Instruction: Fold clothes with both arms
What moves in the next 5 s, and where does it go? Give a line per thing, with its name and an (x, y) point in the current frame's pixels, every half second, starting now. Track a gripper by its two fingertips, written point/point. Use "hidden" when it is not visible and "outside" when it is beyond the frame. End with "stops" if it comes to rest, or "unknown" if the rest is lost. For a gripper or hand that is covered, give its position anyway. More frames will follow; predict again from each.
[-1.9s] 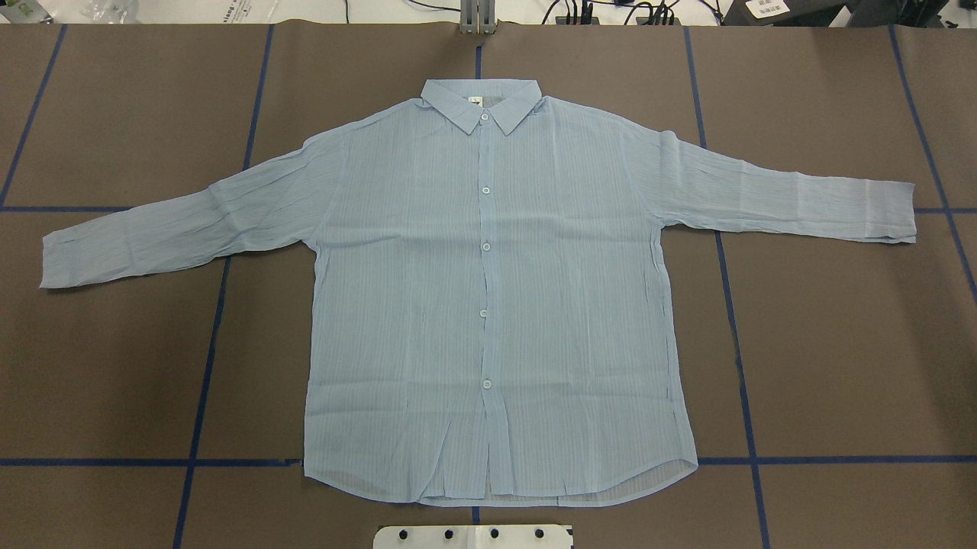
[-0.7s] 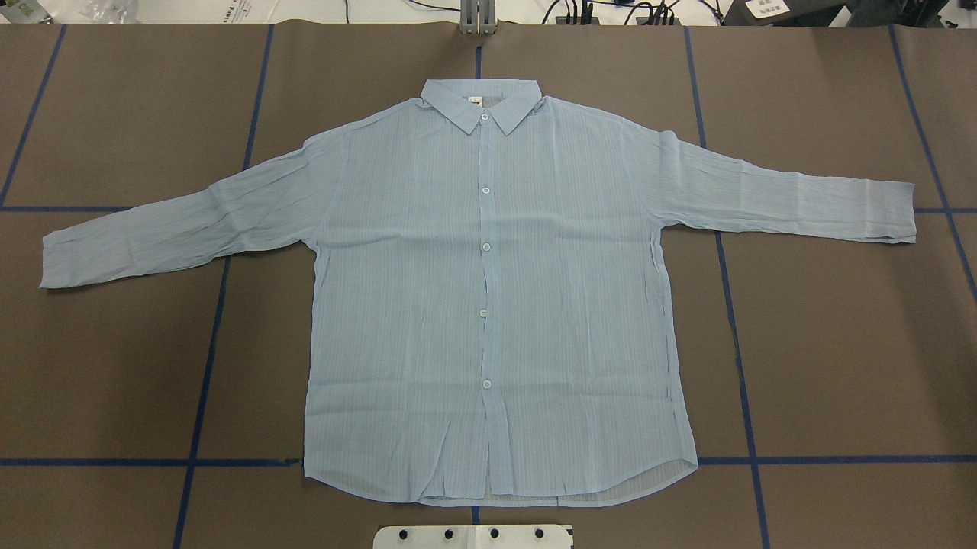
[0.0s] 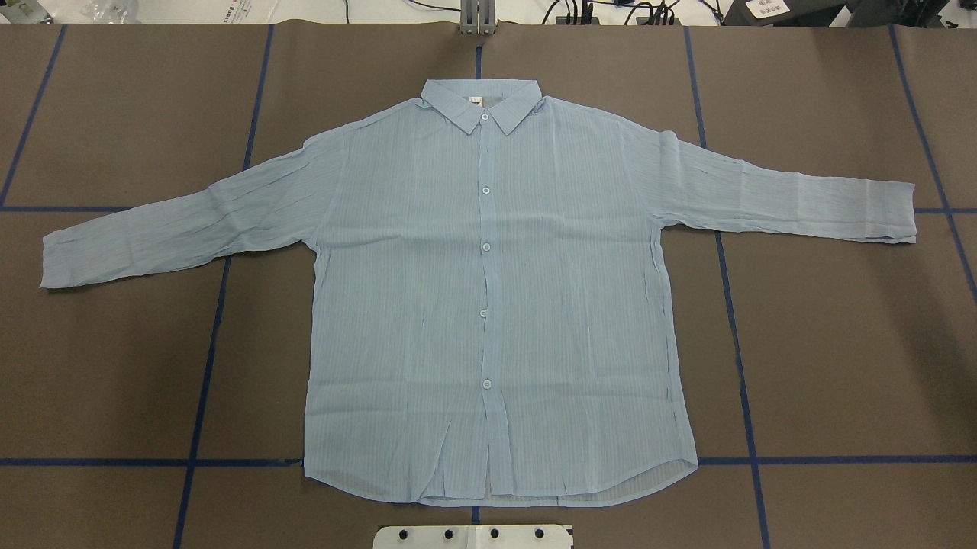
robot's right gripper: outside (945, 200)/outside (903, 205)/(951, 204) (893, 213)/(939, 212) (884, 217)/(925, 215) (887, 221)/(923, 220) (891, 221)/(923, 220) (893, 222)/(921, 221) (891, 224)/(918, 224) (894, 226)/(912, 225) (899, 223)/(908, 222)

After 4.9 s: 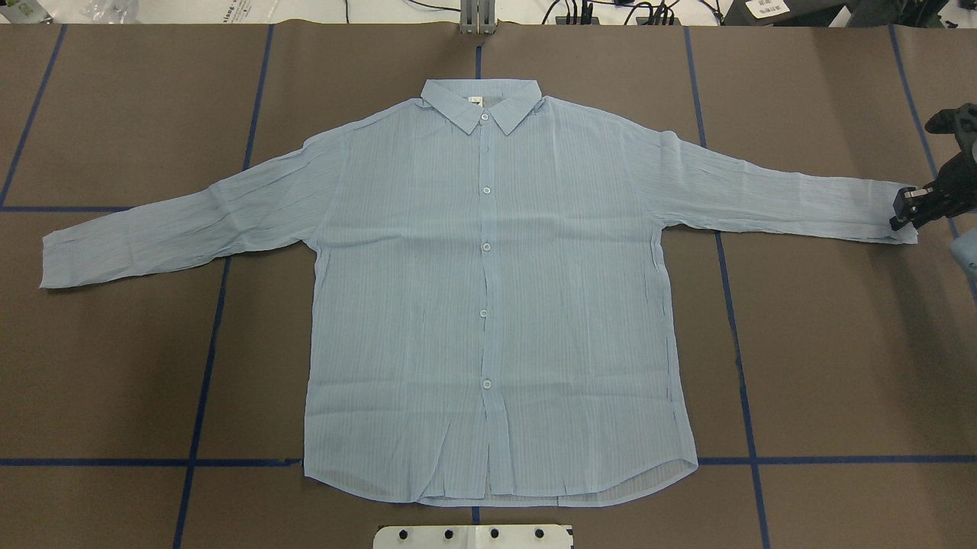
light blue button-up shirt: (485, 284) (486, 284) (487, 284) (485, 284) (482, 284) (475, 285) (464, 289) stops
robot's right gripper: (897, 224)/(909, 224) (898, 219)/(910, 219) (900, 219)/(909, 219) (902, 213)/(903, 213) (869, 169)/(869, 169) (764, 93)/(765, 93) (613, 85)/(614, 85) (500, 94)/(501, 94) (450, 127)/(451, 127) (421, 152)/(423, 152) (364, 163)/(414, 161)

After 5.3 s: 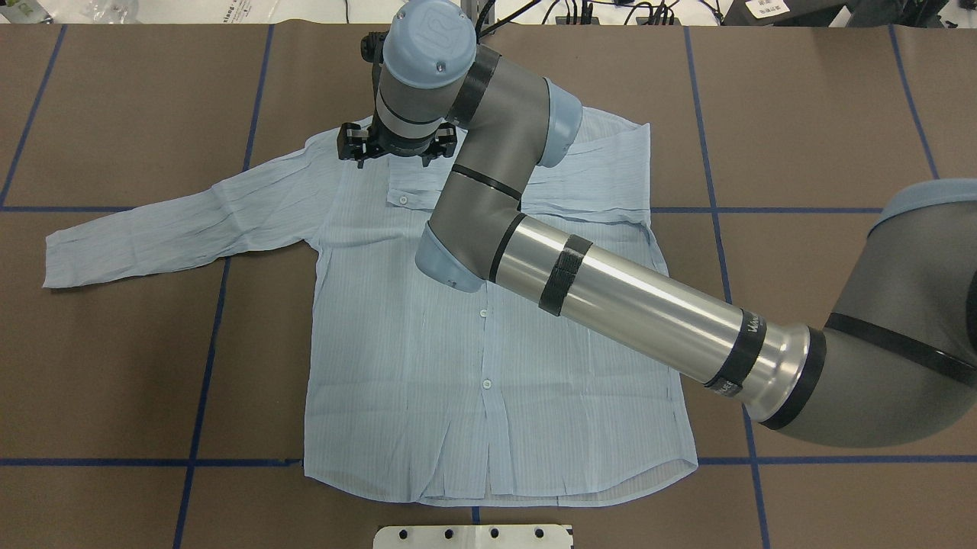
robot's left gripper: outside outside outside/(46, 225) (27, 262)/(71, 247) (31, 266)/(67, 255) (31, 273)/(64, 263) (34, 280)/(65, 271) (38, 280)/(63, 273) (46, 277)/(59, 274) (48, 277)/(56, 275) (57, 273)/(57, 273)
robot's right gripper: (364, 162)/(423, 160) (439, 159)/(499, 160) (558, 174)/(617, 171) (591, 179)/(651, 174) stops

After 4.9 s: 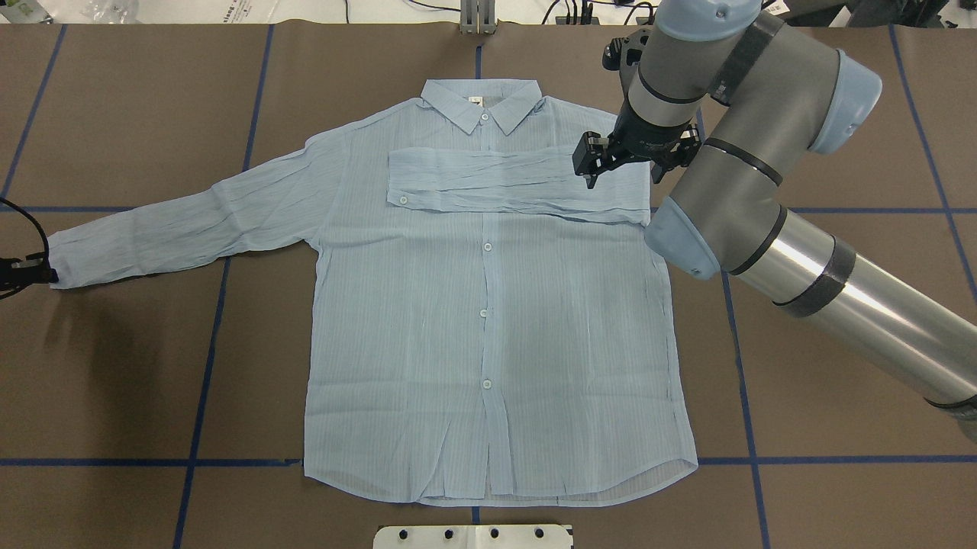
light blue button-up shirt: (458, 293) (461, 293) (469, 293) (478, 295) (487, 298) stops
robot's left gripper: (53, 275)/(54, 275) (74, 262)/(74, 262) (137, 209)/(137, 209) (223, 131)/(223, 131) (343, 92)/(343, 91) (469, 99)/(469, 99) (506, 143)/(507, 143) (561, 202)/(561, 201) (590, 273)/(612, 252) (561, 285)/(608, 249) (498, 288)/(553, 257)
robot's right gripper: (591, 184)/(651, 179) (598, 183)/(658, 179) (646, 185)/(706, 179) (712, 190)/(771, 182) (764, 197)/(823, 187) (776, 202)/(835, 192) (777, 203)/(836, 193) (778, 204)/(836, 194) (777, 205)/(836, 195) (768, 206)/(826, 197) (726, 235)/(779, 233)

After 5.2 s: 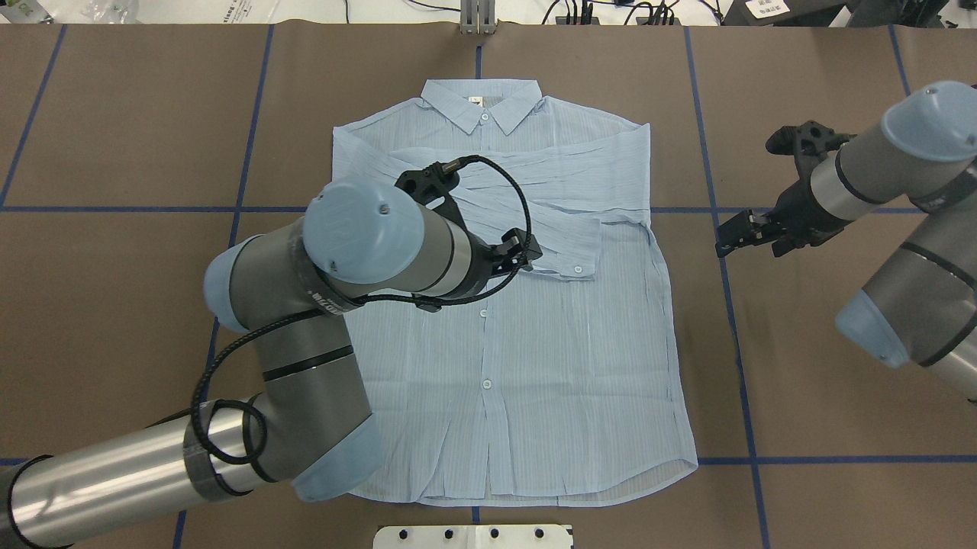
robot's left gripper: (471, 293)/(529, 264) (433, 300)/(491, 273) (408, 307)/(466, 280) (404, 308)/(462, 281) (404, 308)/(462, 281) (400, 309)/(458, 282) (399, 309)/(456, 282) (395, 310)/(452, 283) (394, 310)/(451, 283) (390, 312)/(447, 285) (341, 339)/(397, 314)
robot's right gripper: (719, 254)/(771, 253) (693, 336)/(748, 338) (655, 407)/(712, 410) (656, 430)/(711, 432) (660, 440)/(710, 441) (667, 446)/(705, 446) (672, 448)/(697, 448) (677, 451)/(691, 451) (679, 452)/(692, 452) (683, 447)/(683, 447) (680, 436)/(680, 436)

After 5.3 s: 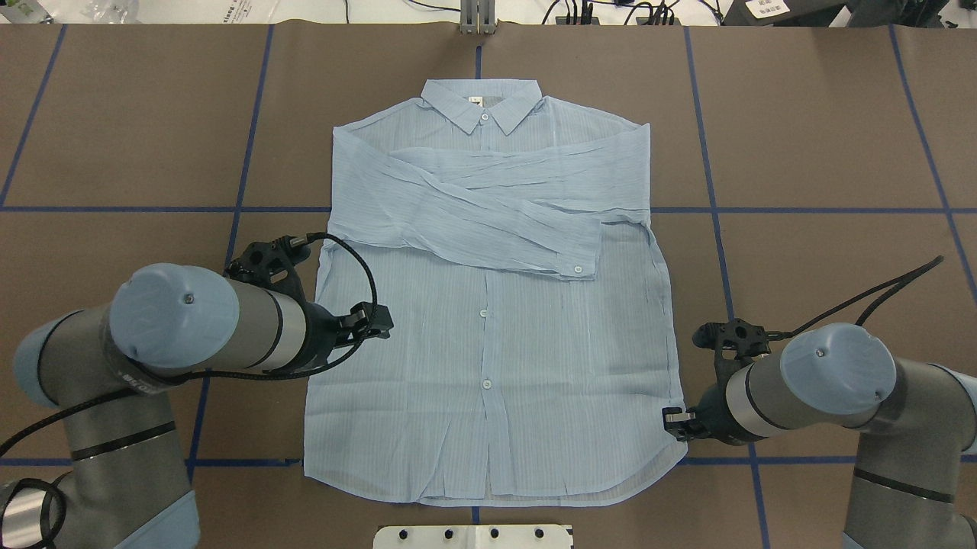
light blue button-up shirt: (493, 302) (493, 301) (493, 300) (493, 300) (493, 300) (493, 300) (493, 300) (493, 300) (493, 298) (493, 290) (493, 281)
robot's left gripper: (315, 377)/(370, 354) (288, 430)/(341, 407) (285, 448)/(336, 427) (299, 453)/(336, 437) (300, 455)/(334, 440) (299, 456)/(330, 443) (305, 456)/(327, 447) (315, 453)/(318, 452) (319, 450)/(319, 450) (316, 422)/(316, 422) (305, 383)/(305, 383)
robot's right gripper: (678, 431)/(679, 431) (676, 428)/(677, 428) (676, 427)/(677, 427) (678, 426)/(678, 426) (678, 424)/(678, 424) (678, 423)/(679, 423) (679, 423)/(679, 423) (680, 422)/(680, 422) (681, 411)/(681, 411) (690, 390)/(690, 390) (689, 377)/(689, 377)

